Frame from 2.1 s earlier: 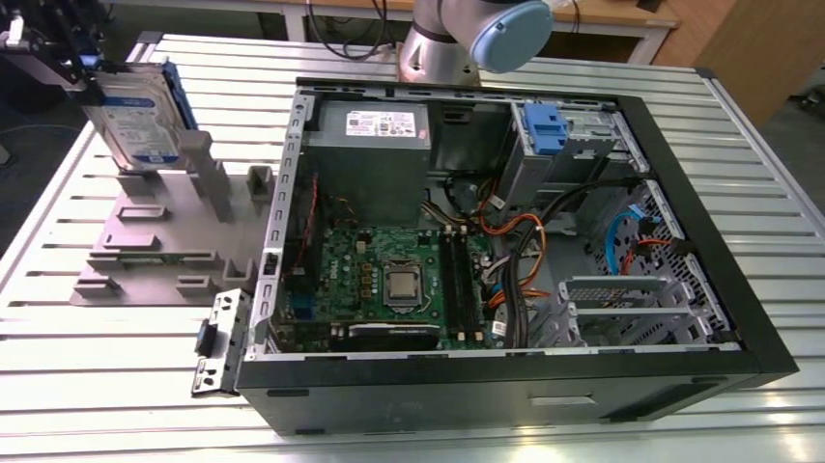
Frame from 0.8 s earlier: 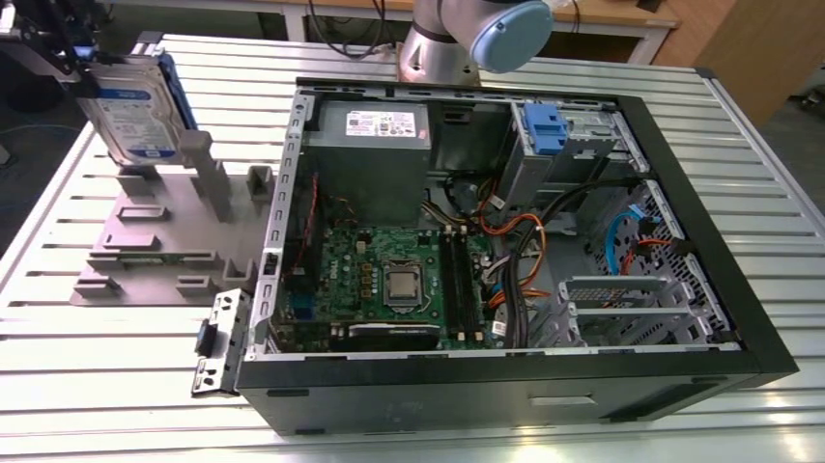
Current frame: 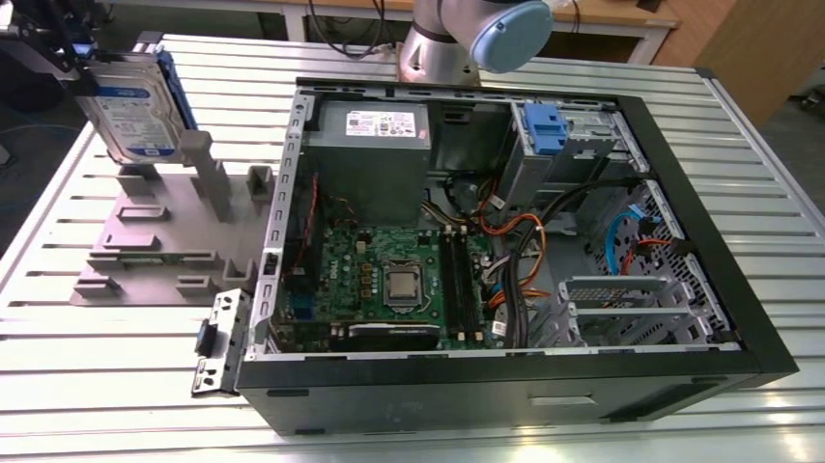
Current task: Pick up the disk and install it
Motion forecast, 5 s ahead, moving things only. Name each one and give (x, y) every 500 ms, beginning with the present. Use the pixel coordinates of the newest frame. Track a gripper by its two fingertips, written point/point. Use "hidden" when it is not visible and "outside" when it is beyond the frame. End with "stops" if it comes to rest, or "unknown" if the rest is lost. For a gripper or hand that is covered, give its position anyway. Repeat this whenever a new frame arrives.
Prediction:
hard drive in blue caddy: (137, 109) (137, 108) (137, 107) (136, 104) (136, 100) (134, 96) (133, 93) stops
gripper: (99, 79)/(90, 95) (99, 79)/(90, 94) (101, 77)/(91, 92) (100, 75)/(90, 91) (97, 71)/(88, 86) (95, 68)/(85, 83) (93, 63)/(83, 79) (91, 60)/(80, 75) stops

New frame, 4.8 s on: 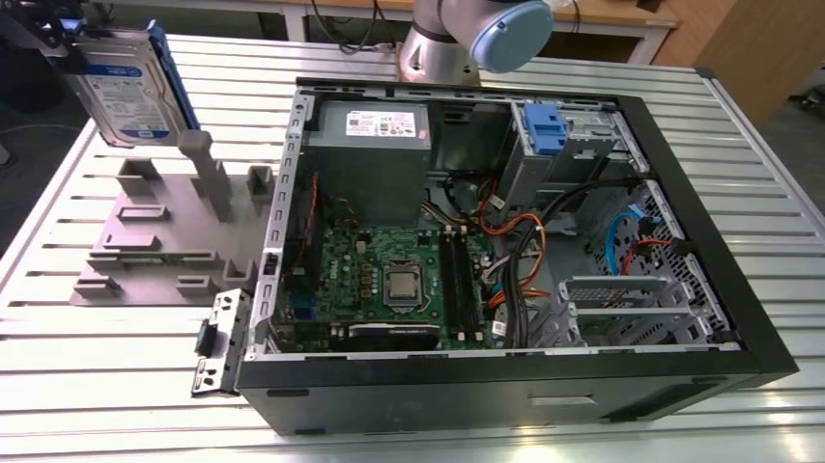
hard drive in blue caddy: (130, 89) (130, 87) (129, 85) (128, 83) (128, 81) (127, 79) (125, 77) stops
gripper: (90, 57)/(79, 73) (89, 56)/(78, 71) (87, 53)/(77, 69) (86, 51)/(75, 66) (84, 49)/(74, 64) (83, 47)/(73, 62) (82, 44)/(71, 60) (80, 42)/(69, 57) stops

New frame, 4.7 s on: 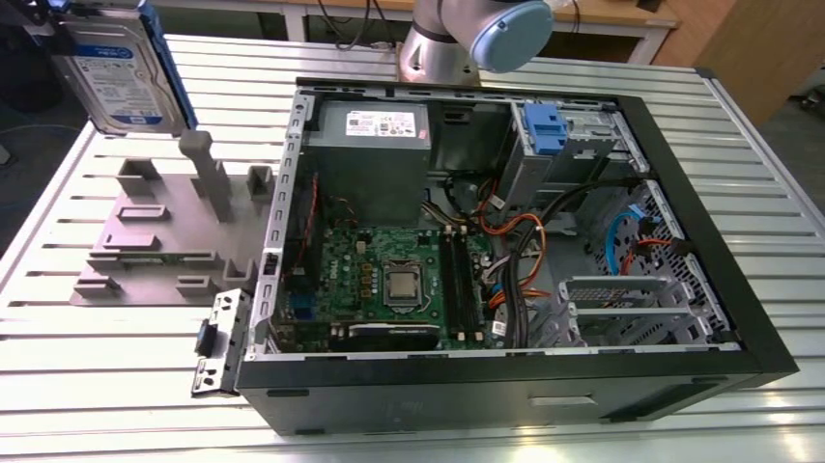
gripper: (78, 38)/(67, 54) (77, 37)/(66, 52) (77, 36)/(66, 51) (76, 35)/(65, 50) (76, 34)/(64, 49) (75, 33)/(64, 48) (74, 31)/(62, 46) (73, 29)/(61, 44) (71, 26)/(59, 42) stops

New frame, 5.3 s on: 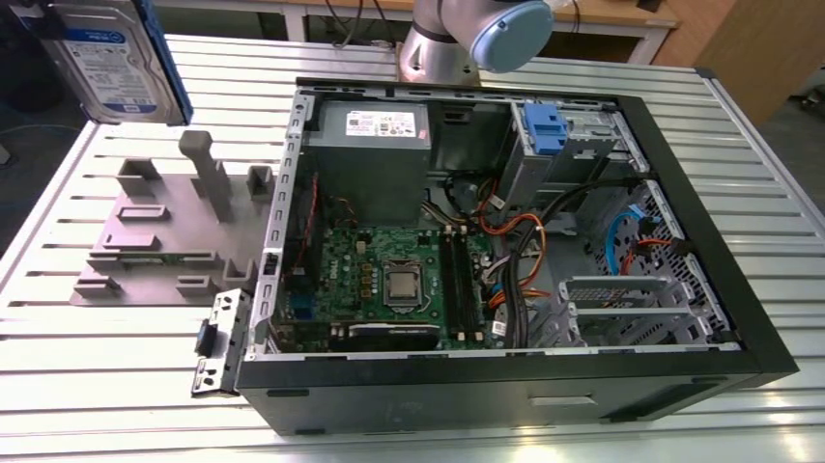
hard drive in blue caddy: (117, 58) (117, 56) (117, 55) (116, 54) (116, 53) (115, 52) (115, 50) (114, 48) (113, 46) stops
gripper: (69, 23)/(57, 38) (68, 20)/(56, 36) (67, 19)/(55, 34) (66, 18)/(54, 33) (66, 17)/(54, 32) (65, 16)/(53, 31) (64, 15)/(52, 30) (63, 12)/(50, 27) (61, 9)/(49, 25) (59, 6)/(47, 22) (57, 3)/(45, 18)

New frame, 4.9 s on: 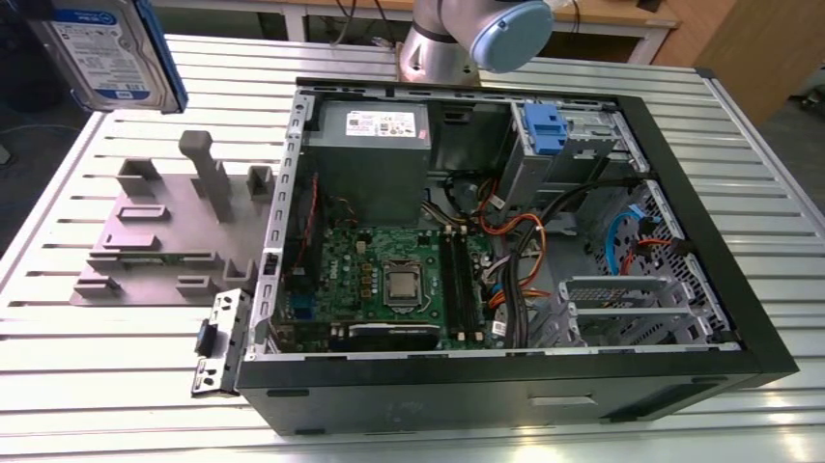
hard drive in blue caddy: (111, 41) (109, 37) (108, 34) (107, 31) (107, 28) (106, 25) (105, 21) (104, 18) (103, 14) stops
gripper: (58, 4)/(45, 19) (56, 0)/(43, 15) outside/(40, 12) outside/(38, 8) outside/(40, 6) outside/(38, 3) outside outside outside outside outside

